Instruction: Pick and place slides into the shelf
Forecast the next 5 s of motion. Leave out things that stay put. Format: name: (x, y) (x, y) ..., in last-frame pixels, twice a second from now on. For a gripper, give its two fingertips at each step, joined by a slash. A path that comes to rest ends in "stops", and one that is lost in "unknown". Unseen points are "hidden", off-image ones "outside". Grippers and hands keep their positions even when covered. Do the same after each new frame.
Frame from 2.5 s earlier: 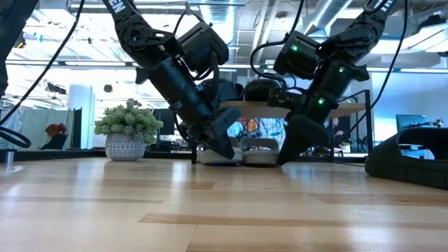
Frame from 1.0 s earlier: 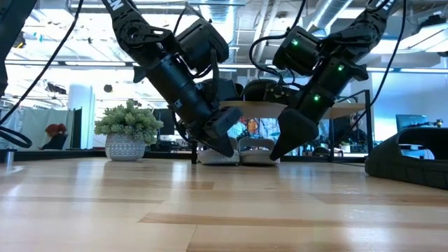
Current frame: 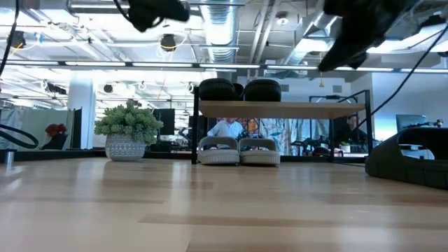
dark green slide: (419, 159) (419, 159) (419, 159) (419, 159) (419, 159) (419, 159) (410, 145) (401, 132) (365, 131) (329, 137) (315, 144)
robot's left gripper: (188, 19)/(188, 19) (181, 10)/(181, 10) (190, 16)/(190, 16) (208, 12)/(208, 12) (246, 34)/(246, 34) (246, 35)/(246, 35) (245, 30)/(245, 30) (229, 42)/(229, 42) (216, 54)/(216, 54) (196, 62)/(196, 62) (154, 49)/(154, 49)
robot's right gripper: (318, 71)/(318, 71) (399, 47)/(399, 47) outside outside outside outside/(437, 117) (444, 144)/(433, 138) (400, 126)/(399, 126) (352, 121)/(352, 121) (320, 128)/(320, 128) (307, 131)/(307, 131)

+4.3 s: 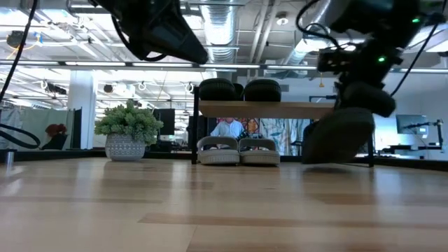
dark green slide: (338, 136) (315, 140) (315, 150) (315, 155) stops
robot's left gripper: (207, 59)/(207, 59) (173, 56)/(173, 56) (140, 42)/(140, 42) (140, 42)/(140, 42) (139, 42)/(139, 42) (140, 40)/(140, 40) (146, 42)/(146, 42) (147, 42)/(147, 42) (148, 41)/(148, 41) (154, 47)/(154, 47) (154, 47)/(154, 47)
robot's right gripper: (330, 126)/(330, 125) (310, 130)/(310, 130) (310, 134)/(309, 134) (311, 136)/(310, 134) (310, 134)/(310, 131) (336, 113)/(335, 112) (431, 93)/(423, 97) outside outside outside outside

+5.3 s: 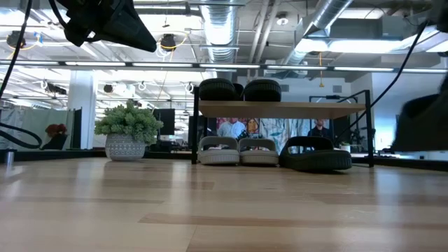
dark green slide: (315, 155) (315, 155) (315, 155) (315, 155) (315, 155) (315, 155) (315, 155) (315, 155) (308, 155) stops
dark green slide: (438, 124) (416, 123) (402, 130) (396, 141) (397, 148) (399, 153) (393, 143) (395, 131) (368, 116) (356, 111) (362, 116)
robot's right gripper: (444, 100)/(444, 100) (400, 117)/(400, 117) (384, 120)/(384, 120) (378, 129)/(378, 129) (380, 132)/(380, 132) (386, 136)/(386, 136) (377, 131)/(377, 131) (373, 123)/(373, 123) (350, 103)/(350, 103) (333, 114)/(333, 114) (337, 120)/(337, 120)

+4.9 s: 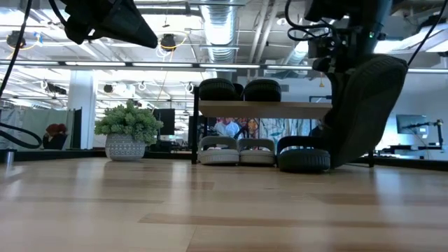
dark green slide: (303, 155) (314, 156) (322, 156) (322, 156) (322, 156) (322, 156) (322, 156) (315, 155) stops
dark green slide: (361, 113) (364, 124) (366, 133) (372, 132) (377, 131) (386, 129) (406, 122) (404, 122) (389, 123) (381, 129) (379, 133)
robot's right gripper: (332, 115)/(332, 115) (349, 128)/(349, 128) (352, 115)/(352, 115) (352, 121)/(352, 121) (349, 125)/(349, 125) (368, 115)/(368, 115) (378, 116)/(378, 116) (376, 115)/(376, 115) (365, 113)/(365, 113) (363, 126)/(363, 126) (349, 125)/(349, 125)

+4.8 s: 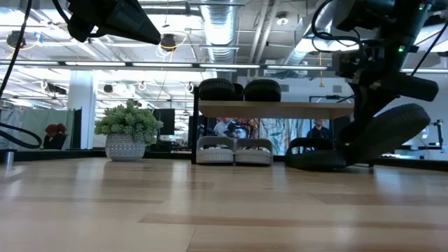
dark green slide: (315, 155) (315, 155) (297, 154) stops
dark green slide: (382, 135) (374, 130) (356, 139) (353, 148) (355, 151) (358, 154) stops
robot's left gripper: (160, 41)/(160, 41) (160, 41)/(160, 41) (159, 43)/(159, 43) (159, 44)/(159, 44) (160, 45)/(160, 45) (160, 46)/(160, 46) (160, 46)/(160, 46) (160, 46)/(160, 46) (199, 39)/(199, 39) (252, 51)/(252, 51) (279, 87)/(279, 87)
robot's right gripper: (355, 125)/(355, 125) (343, 124)/(343, 124) (341, 133)/(341, 133) (342, 140)/(342, 140) (342, 137)/(342, 137) (344, 138)/(342, 136) (346, 141)/(341, 136) (346, 132)/(343, 128) (354, 96)/(351, 96) (391, 80)/(387, 82) (391, 91)/(391, 91)

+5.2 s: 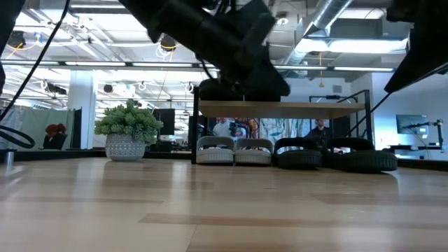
robot's left gripper: (289, 91)/(289, 91) (290, 88)/(290, 88) (293, 87)/(293, 87) (298, 85)/(298, 85) (311, 103)/(311, 103) (338, 118)/(338, 118) (315, 138)/(315, 138) (313, 140)/(313, 140) (309, 154)/(309, 154) (306, 154)/(306, 154) (305, 153)/(305, 153)
robot's right gripper: (387, 92)/(387, 92) (399, 101)/(399, 101) (400, 113)/(400, 113) (385, 100)/(385, 100) (392, 115)/(392, 115) (409, 127)/(409, 127) (409, 148)/(409, 148) (393, 149)/(393, 149) (390, 150)/(390, 150) (383, 156)/(383, 156) (382, 156)/(382, 156)

